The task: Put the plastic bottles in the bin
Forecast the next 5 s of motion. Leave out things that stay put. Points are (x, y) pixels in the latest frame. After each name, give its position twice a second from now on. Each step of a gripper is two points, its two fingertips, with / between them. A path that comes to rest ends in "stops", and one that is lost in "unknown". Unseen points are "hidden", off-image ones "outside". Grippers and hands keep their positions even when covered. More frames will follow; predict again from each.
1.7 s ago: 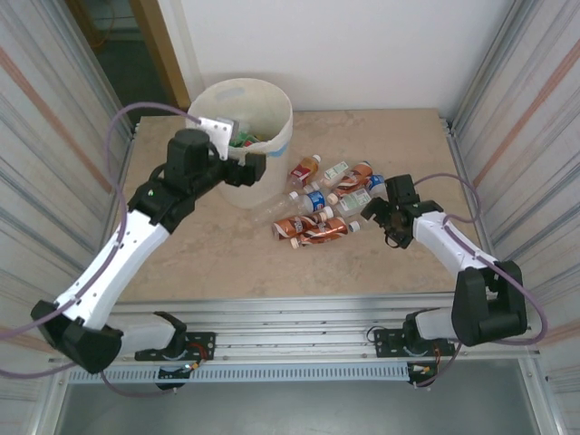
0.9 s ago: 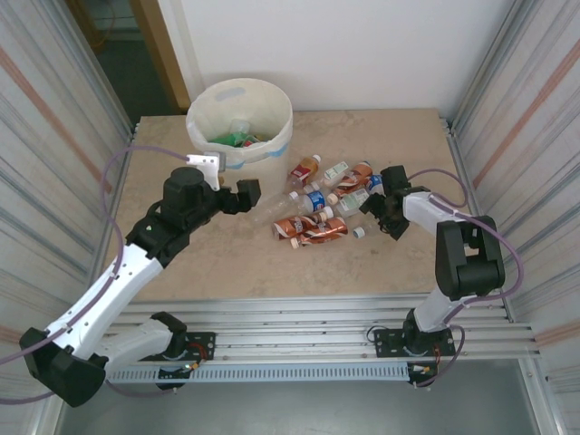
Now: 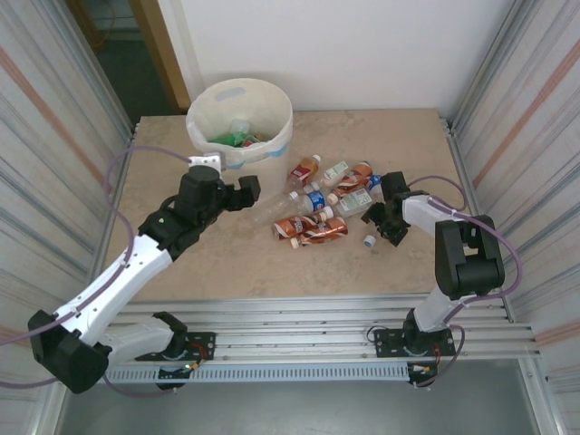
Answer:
clear bottle with white cap: (382, 223) (384, 225) (377, 200) (353, 187) (328, 175) (310, 164) (294, 154) (279, 145) (244, 97) (234, 114) (238, 134)
robot's left gripper: (220, 184)/(253, 180) (228, 186)/(263, 186) (237, 183)/(273, 187) (274, 165)/(305, 173) (299, 165)/(323, 173) (306, 162)/(324, 167) (309, 164)/(320, 167) (278, 136)/(292, 137) (239, 83)/(257, 84) (231, 98)/(249, 100) (226, 109)/(250, 113)
robot's right gripper: (369, 222)/(387, 237) (371, 225)/(386, 235) (366, 202)/(382, 211) (335, 186)/(352, 187) (312, 179)/(327, 174) (298, 181)/(312, 173) (293, 184)/(307, 175) (296, 183)/(323, 169) (323, 178)/(356, 175) (350, 185)/(382, 194) (343, 213)/(372, 227)

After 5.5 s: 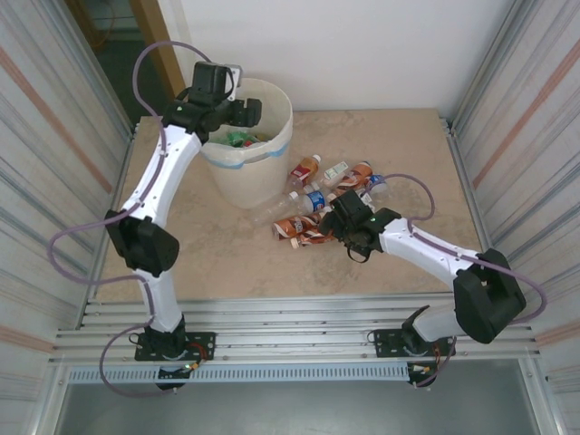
brown coffee bottle: (321, 233) (321, 233) (322, 235) (328, 237) (333, 235) (337, 234) (337, 217) (333, 197) (324, 188) (315, 181) (297, 164)
robot's left gripper: (222, 104)/(254, 109) (229, 117)/(265, 126) (236, 150)/(271, 162) (239, 166)/(272, 176) (235, 170)/(270, 178) (238, 173)/(271, 179) (261, 188)/(287, 198) (305, 212)/(321, 223) (313, 212)/(325, 220) (314, 211)/(323, 216) (297, 195)/(306, 200)
robot's right gripper: (327, 228)/(355, 242) (319, 228)/(346, 243) (321, 223)/(344, 238) (325, 224)/(343, 236) (328, 225)/(341, 235) (333, 224)/(346, 233) (335, 206)/(349, 215) (330, 184)/(344, 193) (321, 181)/(335, 189) (316, 178)/(337, 188) (331, 161)/(361, 172)

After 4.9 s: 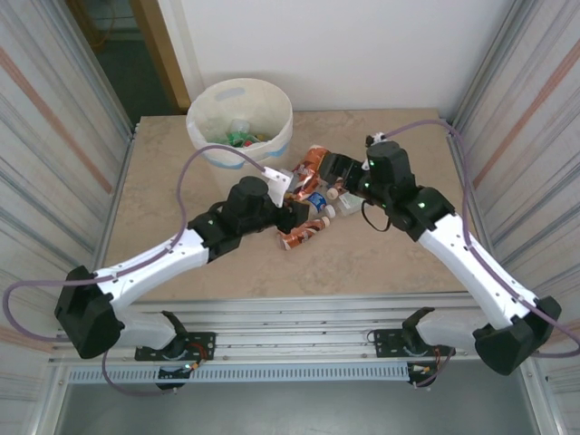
brown coffee bottle: (307, 176) (257, 118) (239, 107) (241, 127) (243, 140) hidden hidden hidden hidden hidden hidden
robot's left gripper: (300, 200)/(309, 205) (254, 141)/(265, 144) (227, 128)/(239, 129) (221, 128)/(239, 129) (217, 124)/(238, 126) (251, 151)/(285, 168) (287, 213)/(311, 232) (294, 221)/(316, 240) (288, 225)/(308, 242) (288, 231)/(305, 246) (288, 238)/(300, 249)
robot's right gripper: (326, 163)/(355, 174) (361, 165)/(390, 178) (365, 170)/(394, 184) (370, 172)/(398, 189) (361, 179)/(389, 196) (367, 190)/(396, 207) (382, 192)/(411, 211) (392, 190)/(420, 212) stops

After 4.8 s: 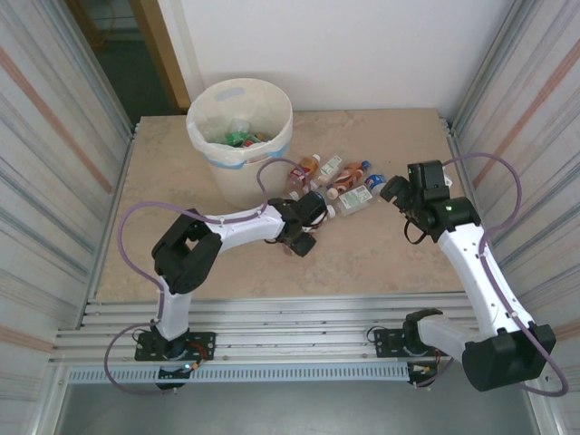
brown coffee bottle: (303, 236) (301, 241) (305, 217) (290, 173) (260, 116) (238, 85) (230, 96) (229, 109) (236, 132) stops
robot's left gripper: (289, 234)/(303, 246) (288, 244)/(300, 255) (294, 225)/(307, 237) (281, 191)/(297, 201) (247, 120)/(266, 125) (230, 102)/(249, 103) (219, 111)/(237, 112) (213, 117)/(237, 120) (211, 114)/(240, 118) (230, 122)/(269, 135) (245, 198)/(276, 214)

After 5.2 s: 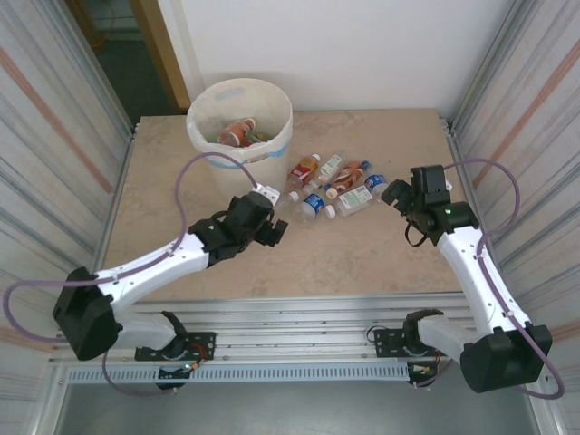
clear bottle with white cap: (274, 209) (274, 209) (274, 209) (274, 209) (273, 209) (272, 208) (274, 221) (277, 202) (274, 174) (268, 153) (263, 133)
robot's left gripper: (249, 205)/(279, 221) (253, 215)/(279, 230) (252, 210)/(277, 223) (257, 208)/(280, 222) (259, 211)/(277, 223) (260, 215)/(274, 225) (261, 227)/(276, 237) (264, 216)/(281, 226) (253, 176)/(274, 185) (223, 109)/(245, 112) (245, 116)/(263, 118)

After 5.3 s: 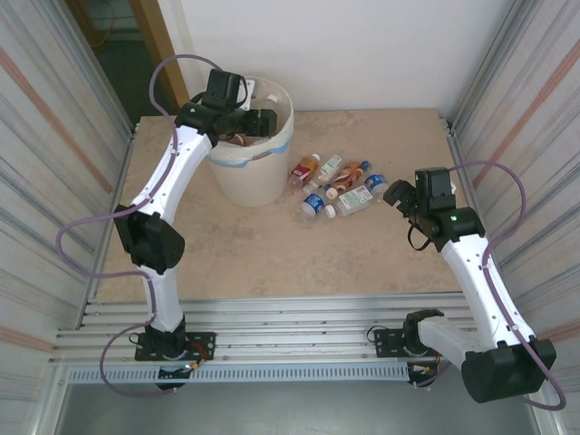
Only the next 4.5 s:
blue-label bottle with blue cap: (374, 182) (374, 182) (374, 182) (374, 182) (375, 182) (375, 182) (379, 181) (386, 179) (395, 176) (345, 161)
robot's left gripper: (246, 121)/(271, 123) (244, 119)/(270, 121) (233, 137)/(268, 146) (214, 197)/(247, 200) (198, 210)/(230, 207) (198, 211)/(230, 207) (197, 212)/(229, 207) (199, 212)/(231, 207) (205, 210)/(236, 206) (218, 185)/(246, 184)
robot's right gripper: (395, 194)/(422, 216) (395, 194)/(422, 216) (393, 193)/(420, 214) (376, 194)/(403, 213) (374, 169)/(402, 180) (371, 183)/(397, 187) (372, 185)/(395, 189) (374, 187)/(393, 190) (383, 189)/(398, 191) (348, 166)/(364, 164)

